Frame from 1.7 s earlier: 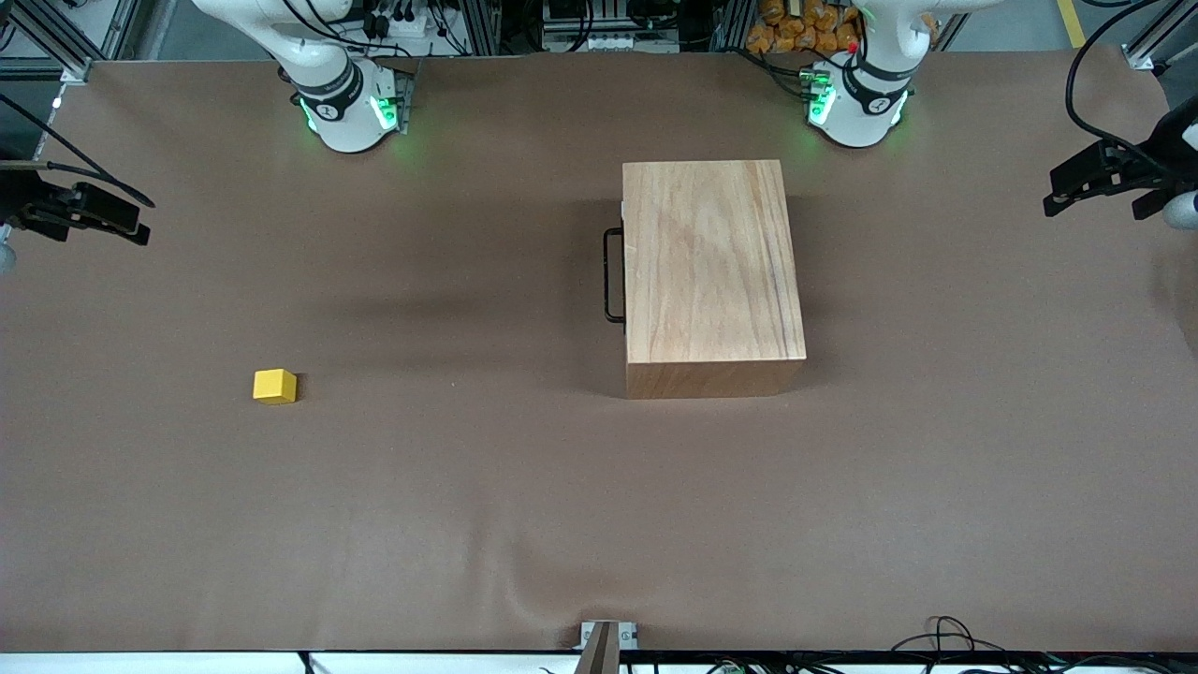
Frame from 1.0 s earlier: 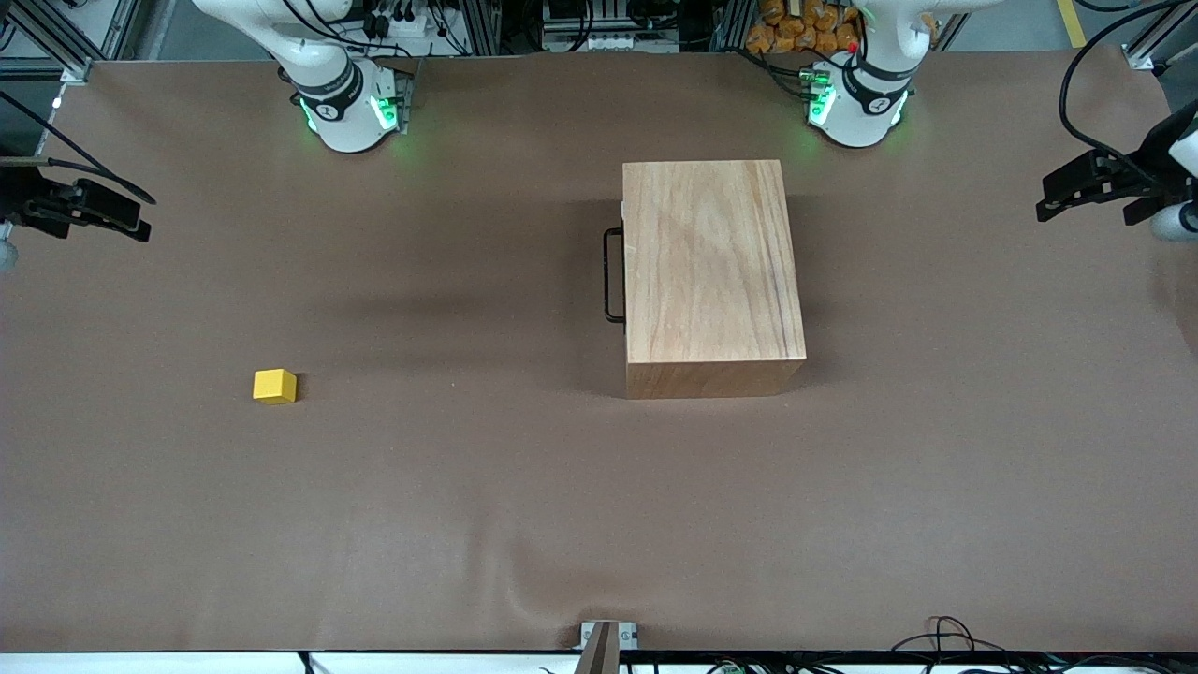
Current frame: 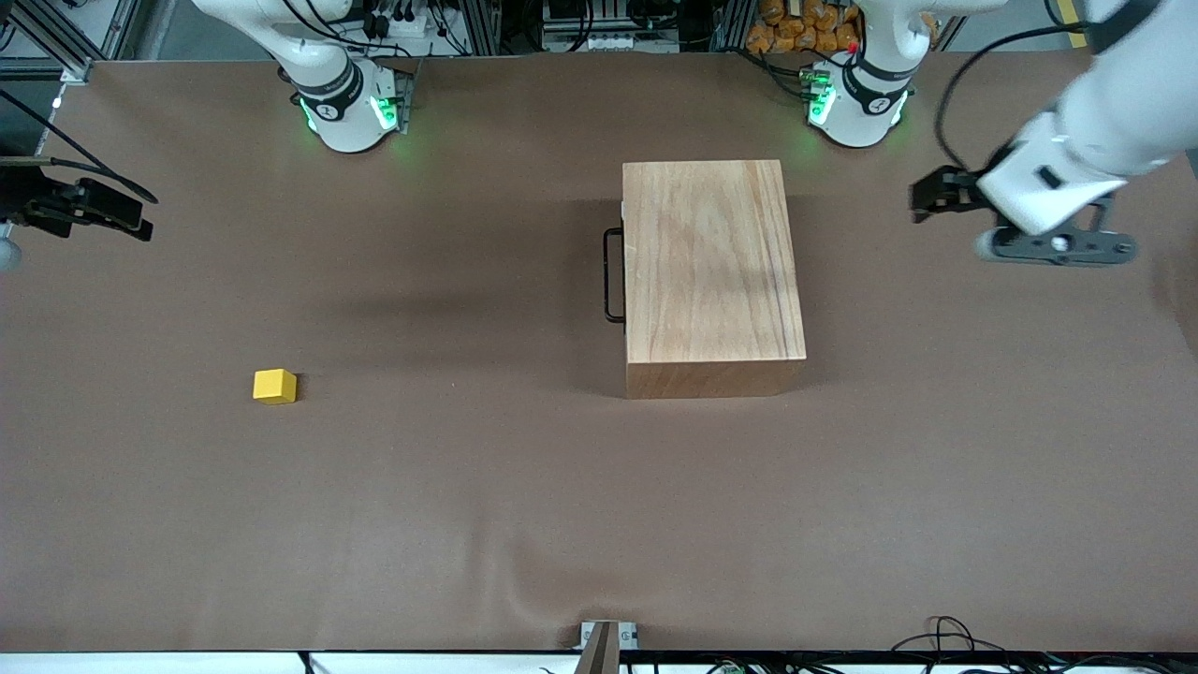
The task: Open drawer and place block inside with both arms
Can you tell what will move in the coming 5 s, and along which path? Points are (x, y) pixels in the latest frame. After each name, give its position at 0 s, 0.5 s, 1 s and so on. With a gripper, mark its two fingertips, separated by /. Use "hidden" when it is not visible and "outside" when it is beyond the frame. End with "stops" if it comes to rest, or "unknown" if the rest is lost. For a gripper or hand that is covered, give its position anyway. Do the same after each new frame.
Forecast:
robot's left gripper: (922, 216)/(998, 221) (786, 208)/(858, 203) (652, 221)/(718, 208) (579, 235)/(638, 219) (554, 255)/(609, 242) (547, 264)/(601, 260) (556, 277)/(607, 274) (558, 283)/(610, 280) (558, 283)/(609, 280) (550, 283)/(601, 280) (531, 281)/(583, 281)
robot's right gripper: (73, 231)/(148, 233) (77, 233)/(152, 235) (74, 244)/(150, 246) (87, 255)/(163, 255) (92, 254)/(167, 254) (96, 264)/(169, 266) (119, 285)/(187, 288) (169, 324)/(228, 328) (196, 353)/(249, 359) (236, 386)/(285, 387) (258, 386)/(305, 384)

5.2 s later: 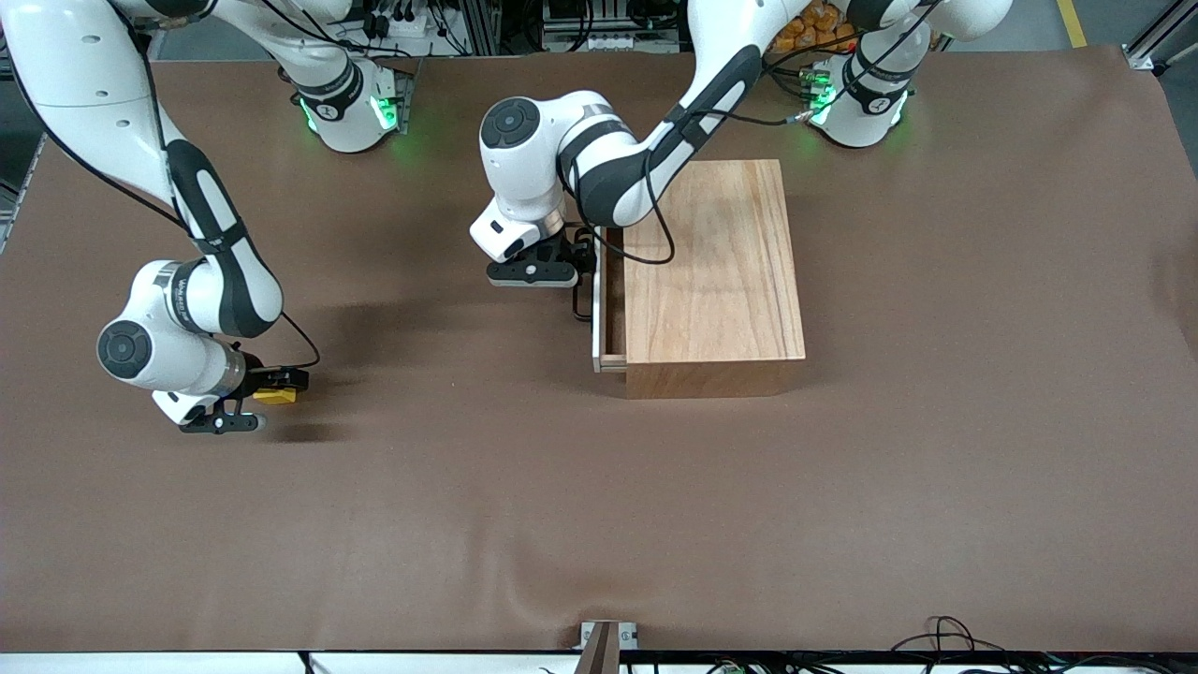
yellow block: (275, 386) (255, 380) (215, 363) (212, 344) (236, 341) (236, 346) (244, 356) (280, 356) (337, 346) (394, 336) (465, 319)
wooden drawer with black handle: (670, 275) (653, 275) (648, 275) (645, 275) (633, 275) (617, 275) (608, 275) stops
robot's left gripper: (522, 278)/(574, 279) (507, 268)/(559, 269) (504, 266)/(556, 268) (502, 266)/(554, 269) (487, 263)/(538, 268) (467, 256)/(519, 264) (447, 243)/(499, 254) (428, 226)/(486, 237) (477, 226)/(541, 235) (589, 242)/(658, 253) (721, 249)/(794, 261)
robot's right gripper: (258, 386)/(302, 384) (251, 380)/(280, 378) (171, 355)/(203, 341) (164, 342)/(195, 319) (242, 348)/(269, 319) (212, 353)/(237, 324) (223, 371)/(243, 337) (251, 376)/(266, 341) (366, 355)/(371, 320) (408, 345)/(410, 310) (458, 337)/(459, 303)

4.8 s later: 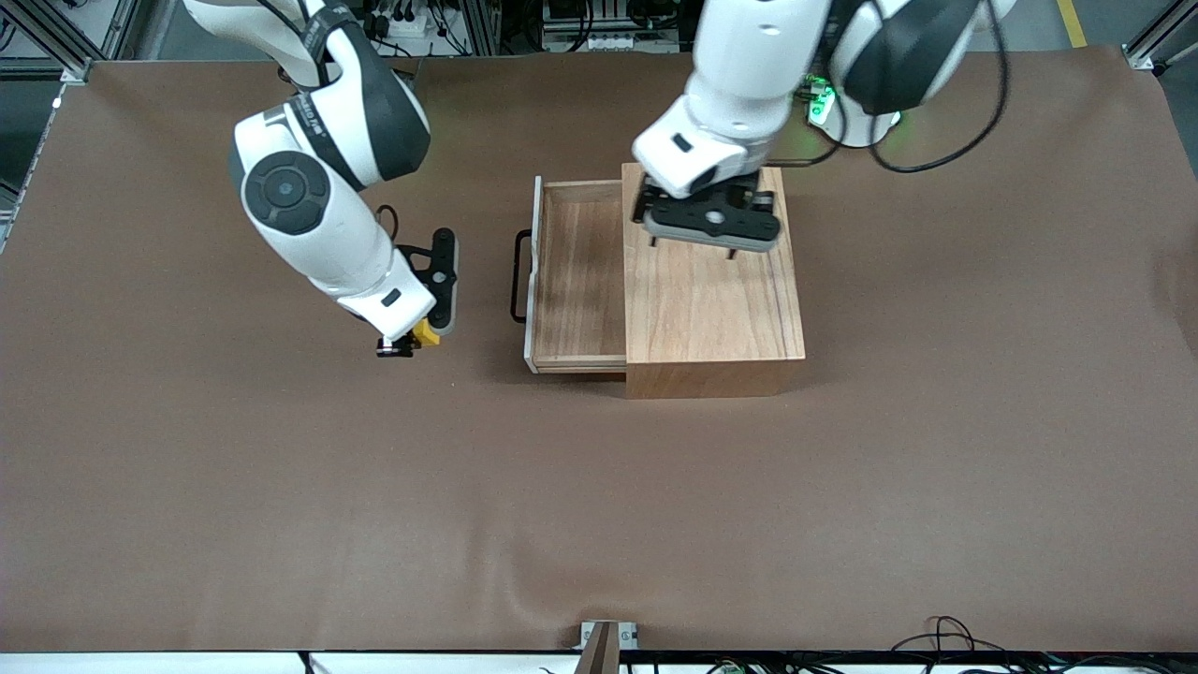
yellow block: (423, 331) (509, 306) (536, 298) (562, 287) stops
robot's left gripper: (653, 241)/(725, 252) (792, 258)/(867, 272) (921, 275)/(1001, 285) (969, 256)/(1050, 263) (980, 243)/(1063, 248) (1000, 252)/(1083, 255) (997, 257)/(1079, 261) (1027, 262)/(1109, 266) (1043, 258)/(1125, 259) stops
robot's right gripper: (415, 344)/(417, 309) (511, 327)/(508, 296) (538, 318)/(534, 288) (564, 306)/(559, 277) (570, 310)/(563, 261) (493, 308)/(498, 252) (305, 315)/(339, 254) (179, 292)/(241, 242) (104, 255)/(180, 228) (41, 242)/(125, 228) (67, 205)/(145, 210)

